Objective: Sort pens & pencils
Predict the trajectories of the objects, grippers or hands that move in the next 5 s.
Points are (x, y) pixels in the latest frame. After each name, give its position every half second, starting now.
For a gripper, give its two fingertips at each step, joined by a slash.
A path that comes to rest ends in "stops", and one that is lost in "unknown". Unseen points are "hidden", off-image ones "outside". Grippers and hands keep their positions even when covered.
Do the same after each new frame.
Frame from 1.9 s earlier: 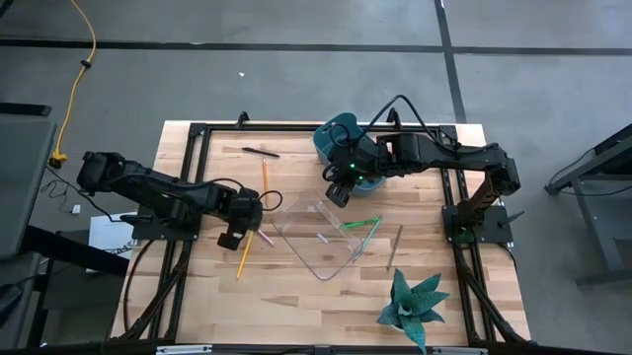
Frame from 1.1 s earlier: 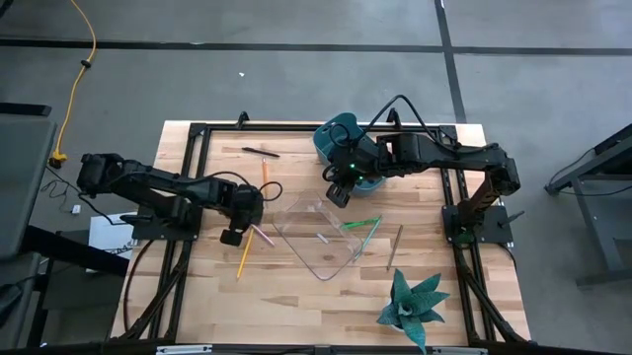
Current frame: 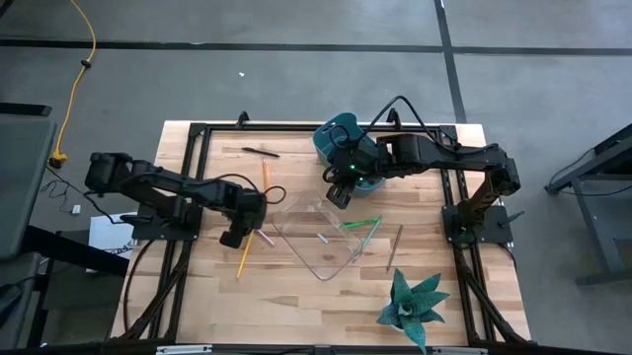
robot's left gripper: (251, 224)/(248, 230) (252, 224)/(249, 230) (250, 221)/(248, 227) (250, 221)/(248, 227) (250, 222)/(248, 228) (249, 225)/(249, 226) (249, 225)/(249, 226) (246, 227)/(246, 228) (250, 225)/(249, 227) (245, 229)/(244, 230) (246, 238)/(245, 239)

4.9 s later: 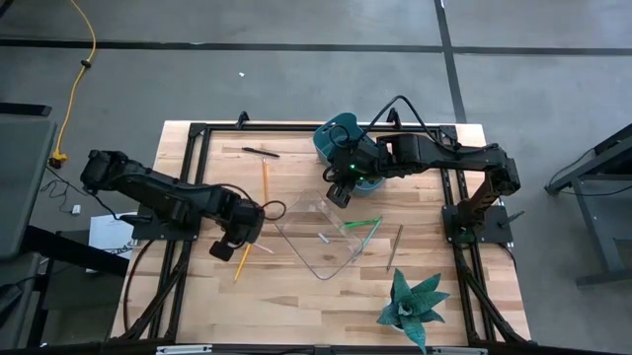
pink pen: (257, 246) (266, 243) (274, 235) (284, 220) (290, 199) (294, 183) (299, 172) (301, 168) stops
robot's left gripper: (244, 239)/(243, 241) (251, 236)/(251, 237) (260, 231)/(259, 232) (269, 217)/(268, 219) (282, 196)/(282, 198) (288, 175)/(288, 177) (293, 173)/(293, 175) (297, 168)/(297, 170) (297, 168)/(297, 170) (297, 172)/(297, 174) (300, 173)/(300, 174)
robot's right gripper: (331, 178)/(334, 172) (331, 178)/(334, 172) (331, 178)/(334, 172) (327, 173)/(329, 166) (323, 178)/(324, 171) (317, 181)/(317, 174) (315, 173)/(316, 165) (311, 173)/(312, 165) (309, 170)/(309, 162) stops

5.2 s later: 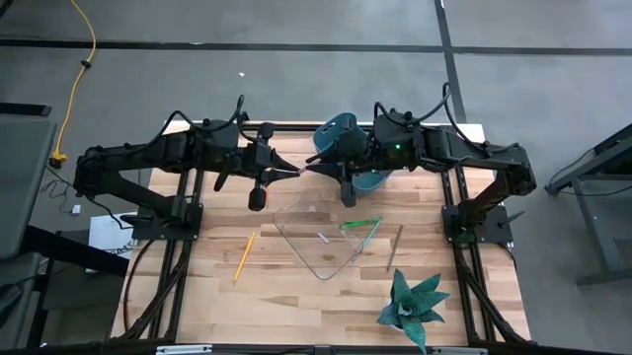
pink pen: (305, 168) (305, 168) (307, 163) (322, 149) (343, 138) (353, 149) (355, 152) (355, 156) stops
robot's left gripper: (300, 172)/(300, 174) (298, 171)/(298, 175) (295, 163)/(295, 176) (287, 166)/(286, 179) (287, 166)/(286, 180) (284, 168)/(283, 182) (283, 168)/(282, 182) (283, 168)/(282, 182) (273, 148)/(273, 161) (269, 133)/(268, 143) (271, 142)/(270, 151)
robot's right gripper: (308, 166)/(308, 162) (307, 165)/(308, 163) (309, 162)/(309, 160) (320, 133)/(321, 132) (339, 122)/(340, 121) (348, 142)/(349, 141) (354, 144)/(355, 144) (350, 144)/(354, 141) (340, 148)/(344, 144) (331, 140)/(334, 136) (341, 147)/(343, 141)

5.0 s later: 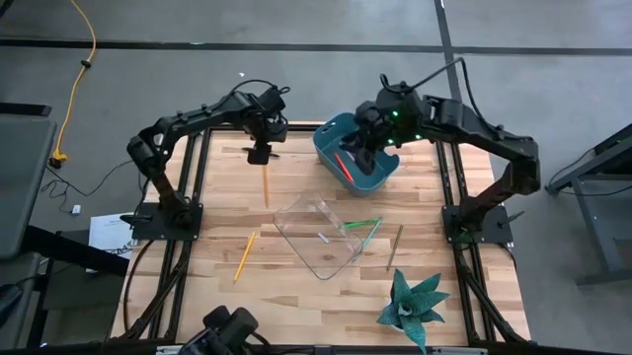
robot's left gripper: (271, 142)/(270, 151) (265, 144)/(263, 153) (260, 146)/(258, 155) (258, 150)/(256, 156) (256, 147)/(255, 152) (256, 148)/(255, 153) (256, 151)/(255, 156) (258, 147)/(257, 152) (252, 154)/(252, 158) (259, 144)/(258, 149) (259, 142)/(259, 147)

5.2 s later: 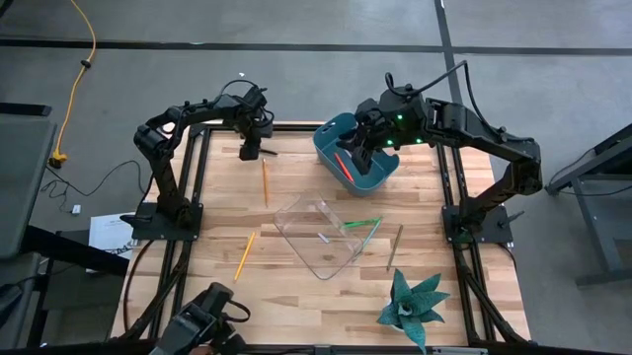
dark purple pen: (259, 150) (259, 150) (258, 151) (258, 152) (258, 151) (262, 143) (278, 123) (294, 112) (306, 111) (317, 115) (319, 118)
robot's left gripper: (259, 143)/(259, 148) (260, 146)/(259, 150) (258, 150)/(258, 152) (257, 152)/(257, 154) (256, 152)/(256, 154) (261, 143)/(261, 145) (277, 124)/(277, 126) (293, 113)/(293, 116) (309, 105)/(309, 108) (321, 117)/(321, 120) (323, 117)/(323, 120)
robot's right gripper: (337, 144)/(340, 138) (337, 144)/(340, 138) (337, 144)/(340, 138) (337, 144)/(340, 138) (337, 144)/(340, 138) (337, 144)/(340, 138) (337, 144)/(340, 138) (338, 139)/(340, 133) (336, 131)/(338, 125) (333, 123)/(336, 116) (329, 122)/(330, 115)

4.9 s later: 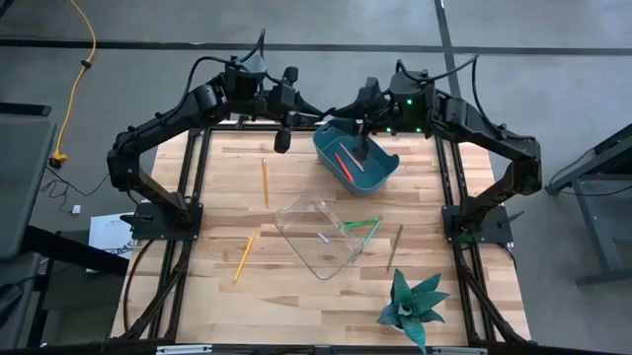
dark purple pen: (319, 117) (319, 120) (320, 122) (322, 121) (330, 122) (344, 134) (359, 148) (361, 156) (345, 163) stops
robot's left gripper: (323, 116)/(323, 120) (323, 118)/(323, 121) (323, 119)/(323, 122) (323, 117)/(322, 123) (315, 102)/(316, 116) (299, 99)/(300, 111) (292, 120)/(292, 130) (286, 134)/(286, 143) (268, 128)/(268, 138) (250, 147)/(252, 156) (255, 165)/(256, 173)
robot's right gripper: (330, 122)/(332, 115) (329, 120)/(331, 113) (327, 118)/(329, 112) (328, 115)/(328, 114) (334, 112)/(334, 112) (347, 108)/(347, 107) (356, 133)/(356, 133) (355, 143)/(355, 143) (353, 144)/(357, 140) (345, 136)/(348, 131) (362, 171)/(362, 164)

